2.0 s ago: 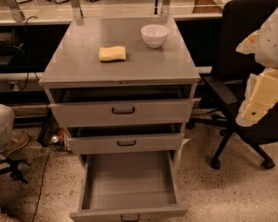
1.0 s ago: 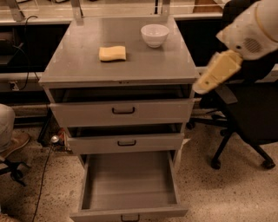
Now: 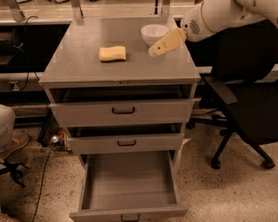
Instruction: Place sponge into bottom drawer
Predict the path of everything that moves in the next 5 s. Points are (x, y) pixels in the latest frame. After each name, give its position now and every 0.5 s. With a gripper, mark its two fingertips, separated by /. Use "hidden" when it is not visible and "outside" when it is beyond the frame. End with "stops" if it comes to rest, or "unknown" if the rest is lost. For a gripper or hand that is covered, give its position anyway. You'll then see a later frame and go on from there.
yellow sponge: (113, 54) (113, 54) (113, 54) (113, 54) (113, 54) (113, 54) (113, 54) (108, 55) (106, 55) (116, 55) (136, 56)
robot gripper: (152, 53)/(153, 50) (139, 57)/(141, 53) (127, 61)/(128, 57) (116, 63)/(118, 59) (108, 62)/(110, 56) (103, 61)/(105, 54) (98, 59)/(102, 52) (97, 59)/(99, 52) (96, 59)/(98, 53) (106, 58)/(107, 52) (126, 58)/(127, 52)

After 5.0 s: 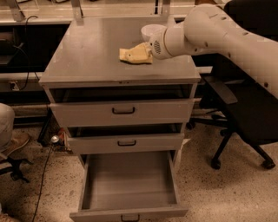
yellow sponge: (136, 56) (136, 64) (139, 88) (130, 114) (122, 139) (113, 160) (102, 171) (102, 173) (106, 175) (110, 177) (113, 178)
robot gripper: (126, 58)/(127, 52) (125, 66)/(126, 61) (126, 91)/(127, 85) (117, 116)/(119, 111) (109, 142)/(110, 136) (100, 162)/(101, 157) (90, 173)/(92, 167) (91, 175)/(92, 169) (95, 177)/(97, 171) (100, 179)/(101, 174) (104, 179)/(105, 174)

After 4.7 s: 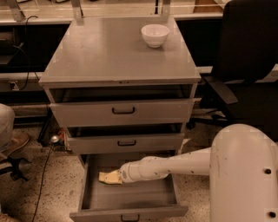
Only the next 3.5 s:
yellow sponge: (111, 178) (114, 177) (118, 177) (121, 176) (124, 178) (126, 178) (127, 179) (129, 180)
robot gripper: (102, 180)/(103, 175) (105, 179)/(107, 174) (109, 178)/(110, 173) (113, 177)/(115, 173) (117, 178)/(118, 174) (118, 180)/(119, 175) (119, 181)/(121, 175) (120, 182)/(122, 174)

